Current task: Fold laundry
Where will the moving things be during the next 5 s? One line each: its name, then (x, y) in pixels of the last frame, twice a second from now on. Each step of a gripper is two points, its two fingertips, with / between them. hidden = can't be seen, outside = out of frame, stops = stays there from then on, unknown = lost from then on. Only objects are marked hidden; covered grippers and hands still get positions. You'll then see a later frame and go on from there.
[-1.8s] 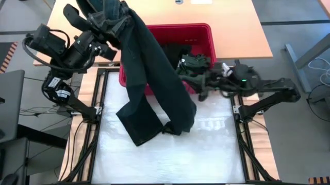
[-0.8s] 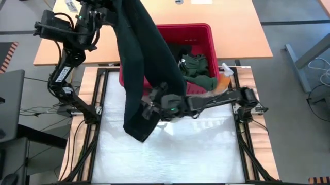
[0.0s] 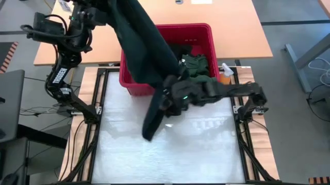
dark blue jeans: (143, 49) (143, 53) (142, 55) (144, 61) (146, 67) (151, 67) (155, 68) (159, 69) (161, 70) (160, 69) (159, 69)
left gripper: outside outside outside outside (132, 3)/(134, 5) (134, 6)/(136, 8) (135, 9)/(138, 11) (140, 15)/(142, 17) (150, 29)/(152, 31) (151, 22)/(153, 24) (149, 22)/(151, 24)
right gripper: (157, 86)/(154, 94) (172, 90)/(171, 104) (138, 86)/(135, 97) (138, 87)/(135, 99) (139, 88)/(136, 101) (156, 88)/(154, 99) (173, 88)/(172, 96) (182, 91)/(181, 102) (171, 99)/(169, 113) (145, 87)/(143, 94) (150, 96)/(147, 105)

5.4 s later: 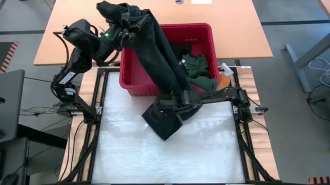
dark blue jeans: (156, 67) (143, 63) (138, 63) (156, 77) (169, 85) (186, 83) (195, 76) (204, 73) (214, 74) (214, 85) (208, 101)
left gripper: (140, 18)/(142, 20) (118, 33)/(120, 35) (99, 50)/(101, 52) (103, 69)/(104, 72) (119, 86)/(119, 88) (139, 100)/(138, 103) (148, 104)/(147, 106) (146, 102)/(144, 108) (139, 97)/(135, 107) (146, 93)/(142, 102) (163, 90)/(158, 97)
right gripper: (159, 99)/(157, 103) (171, 87)/(169, 90) (185, 76)/(183, 78) (195, 74)/(194, 77) (198, 72)/(196, 74) (205, 60)/(203, 62) (212, 51)/(210, 53) (218, 48)/(216, 50) (216, 51)/(214, 53) (208, 63)/(207, 66) (202, 80)/(201, 83)

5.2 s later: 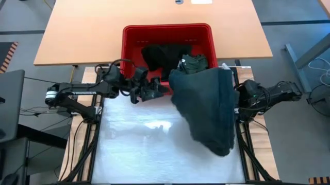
dark blue jeans: (206, 107) (201, 114) (199, 108) (193, 108) (192, 112) (184, 107) (178, 101) (176, 100) (174, 98) (171, 97) (171, 96)
left gripper: (170, 89)/(165, 95) (171, 86)/(167, 95) (170, 86)/(166, 95) (168, 86)/(165, 95) (167, 85)/(165, 91) (165, 84)/(164, 87) (164, 81)/(163, 84) (162, 79)/(162, 82) (160, 77)/(159, 80) (157, 76)/(157, 78) (156, 75)/(155, 77)
right gripper: (199, 86)/(199, 89) (195, 89)/(194, 92) (190, 90)/(189, 94) (185, 96)/(184, 99) (187, 95)/(187, 101) (194, 92)/(193, 101) (199, 93)/(198, 103) (203, 94)/(201, 103) (201, 91)/(199, 100) (199, 88)/(196, 97) (199, 86)/(196, 94)

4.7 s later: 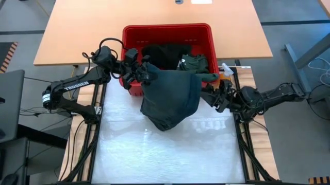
dark blue jeans: (170, 96) (172, 96) (173, 96) (173, 95) (171, 94) (172, 94) (174, 95) (175, 96) (171, 100) (168, 109) (164, 119)
left gripper: (156, 75)/(156, 78) (156, 74)/(155, 77) (155, 74)/(155, 76) (155, 73)/(154, 75) (154, 71)/(154, 74) (154, 72)/(154, 74) (155, 73)/(155, 76) (154, 73)/(153, 75) (150, 75)/(149, 78) (147, 85)/(146, 88) (144, 95)/(144, 97)
right gripper: (198, 87)/(195, 96) (199, 85)/(196, 94) (201, 83)/(197, 92) (201, 83)/(197, 91) (199, 83)/(196, 92) (199, 83)/(196, 89) (203, 85)/(201, 88) (204, 89)/(203, 91) (199, 94)/(198, 96) (191, 98)/(191, 100) (183, 102)/(183, 104)

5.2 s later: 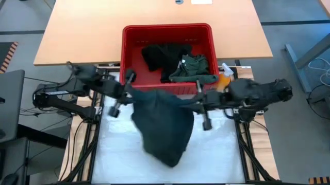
dark blue jeans: (163, 123) (163, 123) (163, 123) (166, 120) (173, 119) (177, 121) (180, 119) (183, 118) (185, 116) stops
left gripper: (143, 99)/(142, 101) (143, 96)/(142, 99) (142, 94)/(142, 96) (143, 105)/(143, 108) (147, 126)/(146, 128) (153, 124)/(152, 126) (163, 114)/(162, 116) (173, 104)/(172, 106) (178, 97)/(178, 100) (177, 96)/(176, 99) (174, 96)/(172, 103)
right gripper: (180, 103)/(180, 106) (183, 102)/(183, 105) (186, 102)/(186, 104) (187, 113)/(187, 115) (185, 132)/(185, 134) (186, 132)/(186, 134) (191, 124)/(191, 127) (196, 116)/(196, 119) (197, 112)/(198, 117) (193, 112)/(196, 122) (194, 112)/(197, 123)

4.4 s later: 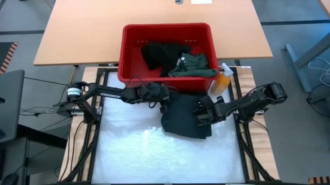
dark blue jeans: (186, 115) (187, 116) (188, 118) (187, 119) (186, 120) (191, 120) (194, 120) stops
left gripper: (178, 96)/(177, 98) (174, 96)/(173, 102) (174, 99)/(170, 108) (175, 101)/(171, 111) (173, 102)/(168, 112) (170, 105)/(168, 113) (174, 105)/(172, 115) (178, 104)/(175, 113) (171, 98)/(169, 105) (178, 105)/(175, 117) (197, 116)/(191, 124)
right gripper: (193, 112)/(196, 122) (194, 112)/(197, 123) (194, 113)/(197, 123) (194, 108)/(195, 119) (195, 105)/(194, 118) (196, 106)/(196, 117) (194, 105)/(195, 114) stops

